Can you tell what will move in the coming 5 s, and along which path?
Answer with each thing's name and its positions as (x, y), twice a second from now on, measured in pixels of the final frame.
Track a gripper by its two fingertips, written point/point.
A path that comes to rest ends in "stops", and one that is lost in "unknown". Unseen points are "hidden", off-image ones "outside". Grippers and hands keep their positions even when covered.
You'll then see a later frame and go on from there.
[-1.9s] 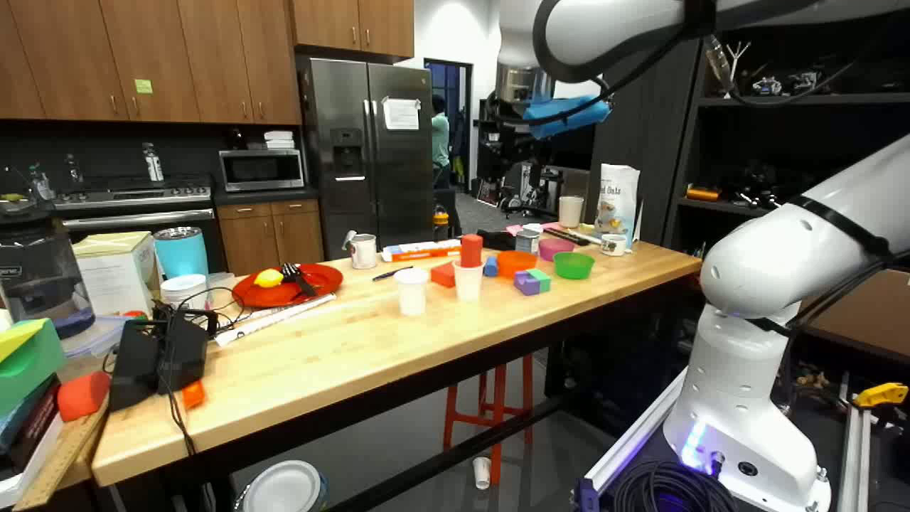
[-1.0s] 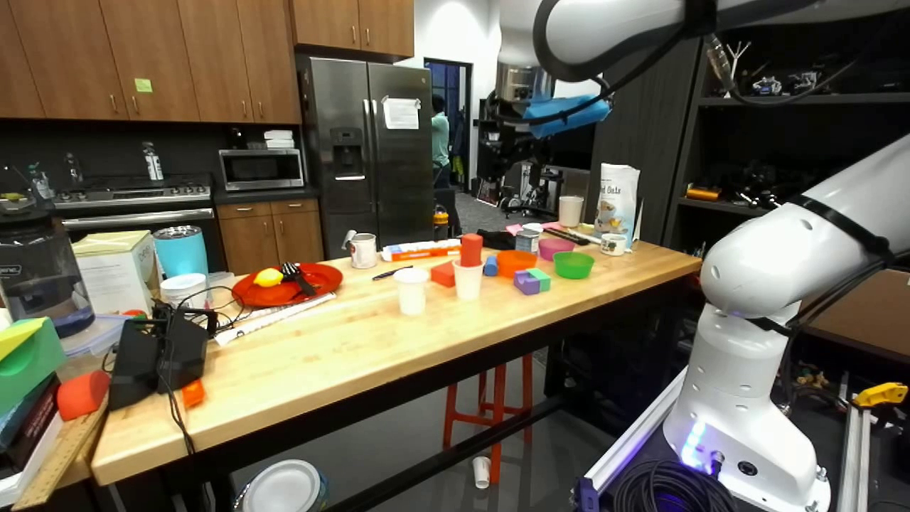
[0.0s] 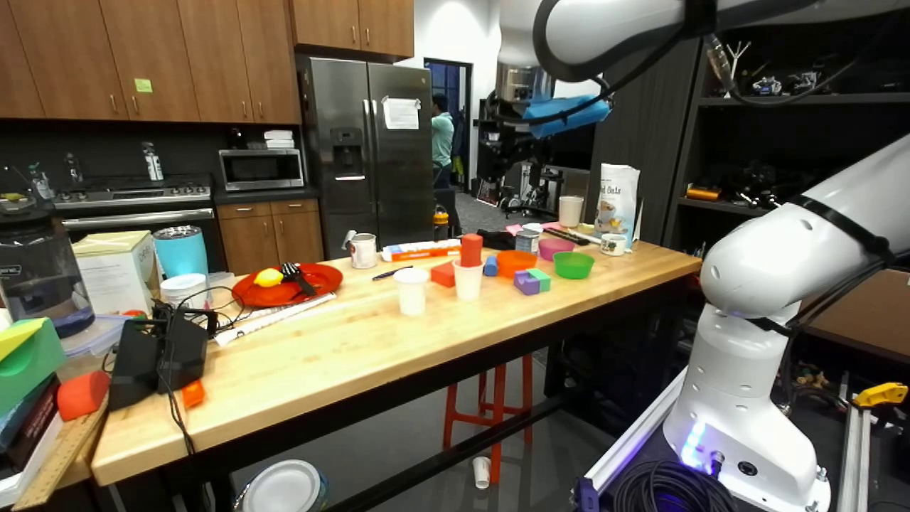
gripper: (531, 188)/(495, 201) (531, 188)/(495, 201) (531, 188)/(495, 201) (531, 188)/(495, 201) (531, 188)/(495, 201) (531, 188)/(495, 201) (537, 143)/(508, 162) (503, 154)/(482, 171) (475, 175)/(455, 191) (488, 194)/(470, 211) (486, 207)/(467, 223)

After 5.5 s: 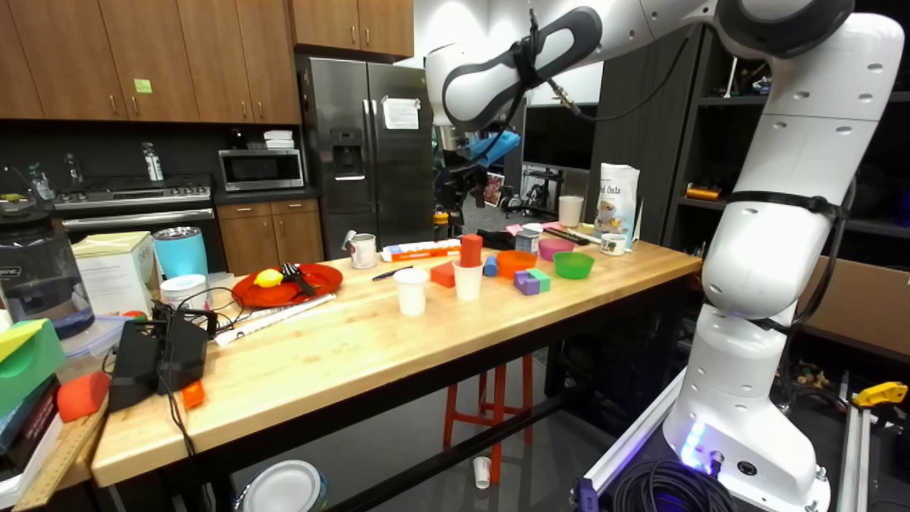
gripper: (480, 209)/(461, 225) (478, 209)/(459, 225) (486, 238)/(465, 253) (487, 242)/(464, 257) (482, 243)/(462, 255) (482, 242)/(459, 256) (485, 230)/(462, 247) (482, 239)/(458, 255) (479, 240)/(456, 256) (486, 227)/(463, 245) (490, 223)/(465, 240)

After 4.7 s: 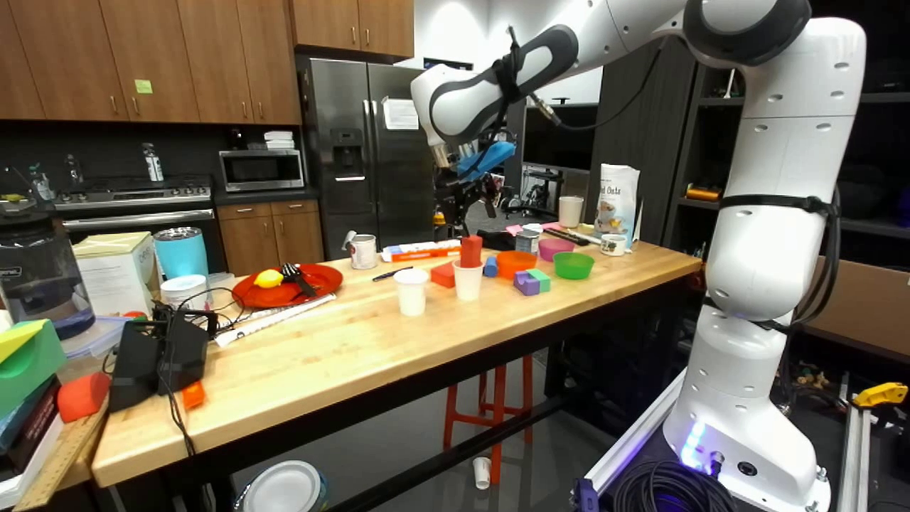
long red block: (469, 266) (469, 266) (469, 266) (471, 266) (475, 265) (478, 253) (478, 218) (479, 183) (465, 178) (447, 201) (448, 218)
white plastic cup: (468, 280) (468, 280) (468, 280) (470, 280) (475, 279) (480, 279) (484, 278) stops
gripper: (492, 219)/(468, 237) (487, 229)/(462, 246) (485, 232)/(461, 248) (477, 240)/(456, 254) (474, 251)/(464, 258) (481, 242)/(470, 248) (502, 202)/(491, 209) (495, 160)/(483, 166) (473, 162)/(462, 163) (453, 190)/(445, 189) (461, 209)/(454, 206)

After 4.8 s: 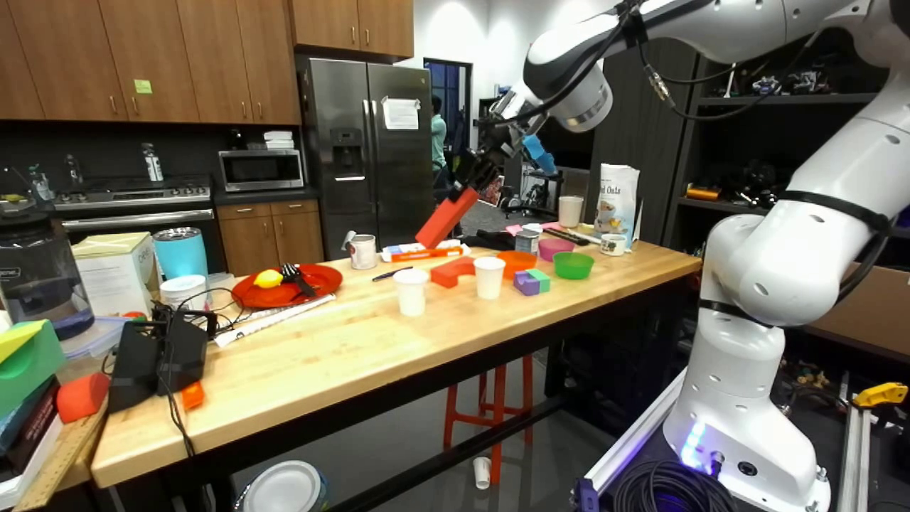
long red block: (446, 218) (449, 218) (444, 218) (437, 222) (431, 228) (429, 234) (425, 238) (426, 242) (427, 245) (420, 266) (414, 281)
gripper: (458, 205)/(451, 203) (460, 205)/(453, 202) (453, 199)/(448, 197) (445, 210)/(441, 208) (437, 216)/(433, 214) (434, 221)/(430, 219) (431, 224)/(427, 222) (432, 229)/(428, 227) (433, 232)/(428, 230) (433, 230)/(427, 229) (434, 224)/(425, 222)

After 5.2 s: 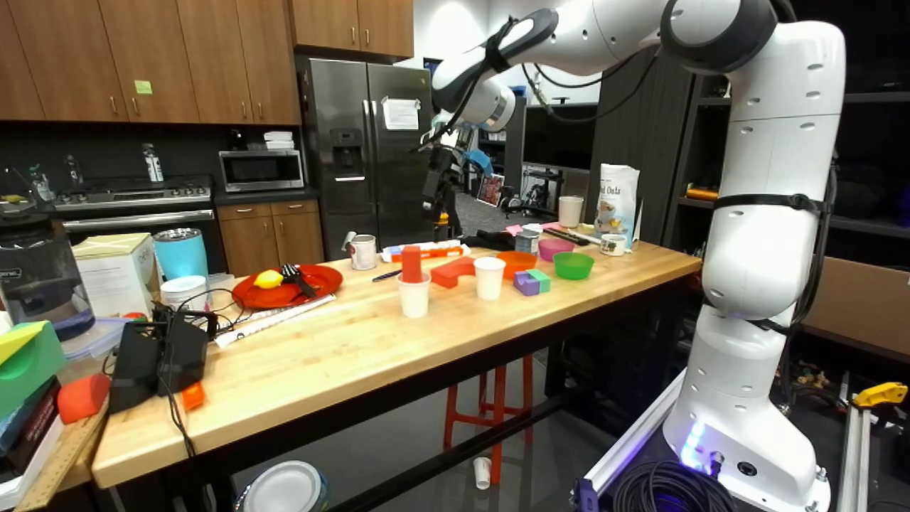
gripper: (434, 223)/(425, 221) (454, 209)/(443, 216) (471, 212)/(457, 221) (478, 218)/(461, 226) (469, 213)/(452, 223) (475, 186)/(460, 199) (490, 165)/(475, 182) (489, 190)/(473, 205) (480, 242)/(458, 254) (473, 235)/(453, 252) (461, 230)/(447, 247)

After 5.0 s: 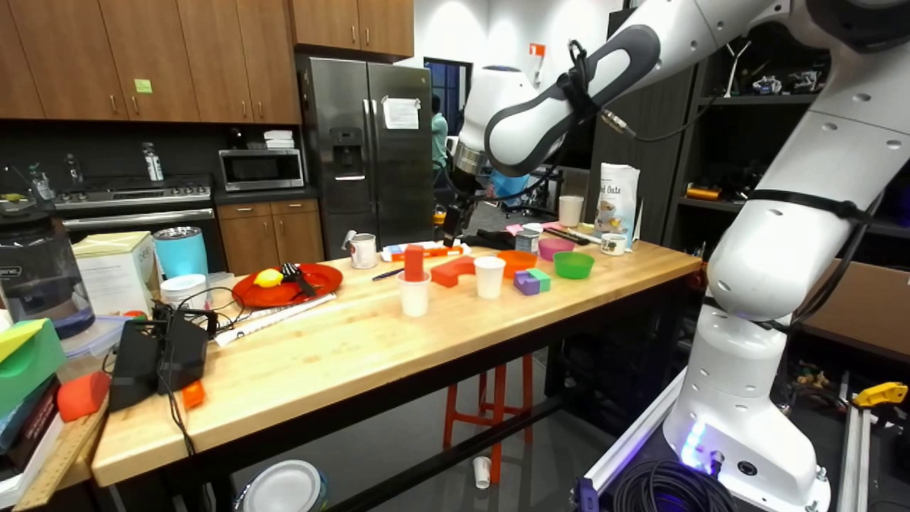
long red block: (414, 280) (414, 280) (414, 280) (414, 280) (414, 280) (414, 280) (414, 280) (414, 280) (417, 269) (425, 248) (451, 209)
white plastic cup: (414, 294) (414, 294) (414, 294) (414, 294) (414, 294) (414, 294) (414, 294) (414, 294) (419, 291) (428, 284) (431, 282)
gripper: (461, 230)/(447, 247) (444, 228)/(436, 244) (432, 230)/(428, 243) (427, 238)/(427, 248) (424, 242)/(426, 251) (420, 247)/(423, 255) (417, 251)/(420, 258) (414, 257)/(415, 260) (418, 248)/(419, 253) (424, 227)/(426, 232) (452, 187)/(451, 194)

